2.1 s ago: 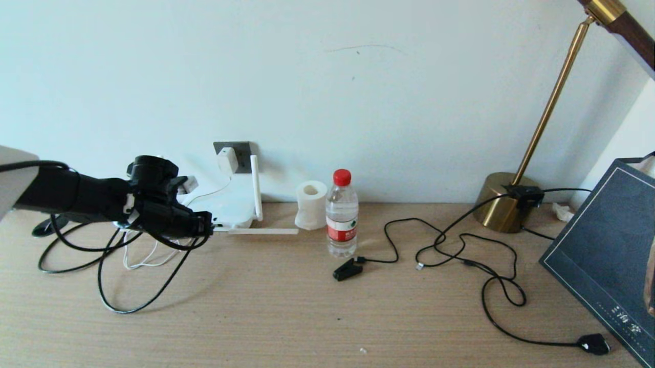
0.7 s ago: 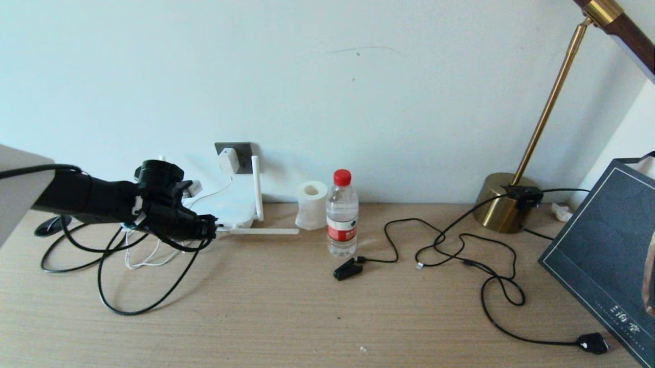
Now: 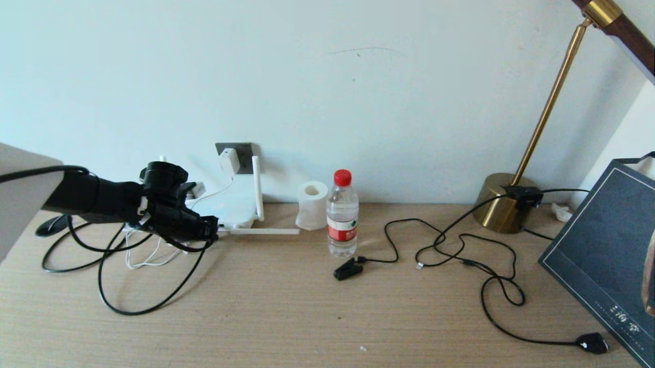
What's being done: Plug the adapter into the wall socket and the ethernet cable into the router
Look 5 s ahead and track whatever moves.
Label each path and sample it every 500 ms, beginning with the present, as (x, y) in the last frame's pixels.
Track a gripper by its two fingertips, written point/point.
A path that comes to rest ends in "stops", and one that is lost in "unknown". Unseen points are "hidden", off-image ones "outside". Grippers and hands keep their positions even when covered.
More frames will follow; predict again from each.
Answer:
black ethernet cable plug: (220, 229) (220, 229) (220, 229) (220, 229) (220, 229) (221, 229) (224, 229) (217, 247) (193, 216) (270, 171) (336, 169)
robot's left gripper: (210, 233)/(213, 233) (210, 232)/(213, 232) (210, 232)/(213, 232) (210, 233)/(213, 233) (212, 231)/(215, 231) (215, 231)/(218, 231) (220, 232)/(223, 232) (213, 248)/(216, 248) (189, 220)/(193, 221) (268, 169)/(272, 173) (326, 162)/(329, 168)
robot's right gripper: outside outside outside outside outside outside outside outside outside outside (563, 200)/(563, 200)

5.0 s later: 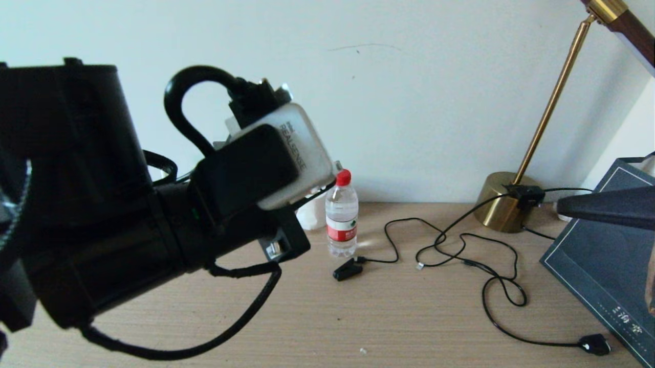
black ethernet cable plug: (336, 169) (340, 170) (353, 151) (366, 152) (379, 154) (387, 139) (393, 133) (394, 133) (382, 139) (364, 135) (344, 130)
robot's left gripper: (326, 162)/(329, 168) (327, 169)/(330, 176) (343, 141)/(346, 148) (359, 142)/(361, 150) (369, 145)/(371, 153) (372, 126)/(375, 134) (387, 128)/(389, 136) (388, 131)/(390, 139) (374, 105)/(391, 161) (288, 75)/(328, 156) (264, 65)/(307, 142)
robot's right gripper: (563, 200)/(563, 200) (473, 184)/(475, 193) (425, 151)/(438, 209) (387, 77)/(407, 176) (369, 67)/(392, 172) (385, 95)/(395, 147) (389, 127)/(390, 133) (389, 127)/(390, 133) (392, 128)/(393, 134) (387, 141)/(389, 147) (361, 117)/(362, 123)

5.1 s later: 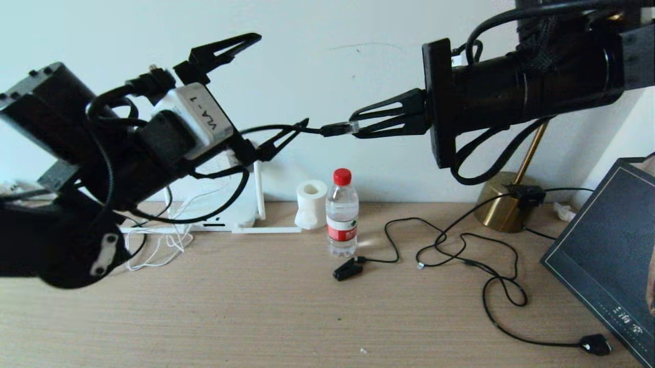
black ethernet cable plug: (339, 129) (349, 122) (359, 114) (365, 118) (371, 127) (371, 129) (365, 135) (360, 140) (357, 143) (358, 143) (352, 152)
robot's left gripper: (267, 44)/(311, 122) (302, 103)/(332, 178) (338, 114)/(368, 208) (336, 58)/(376, 169) (335, 61)/(375, 172) (334, 63)/(373, 173) (331, 64)/(370, 172) (337, 80)/(371, 180) (345, 102)/(369, 173) (356, 140)/(358, 147) (355, 148)/(357, 155)
robot's right gripper: (354, 119)/(355, 124) (371, 116)/(372, 121) (376, 97)/(377, 102) (380, 105)/(381, 111) (387, 112)/(388, 118) (389, 114)/(390, 120) (383, 119)/(384, 125) (376, 125)/(377, 131) (372, 129)/(373, 135) (372, 130)/(373, 136) (371, 119)/(378, 155)

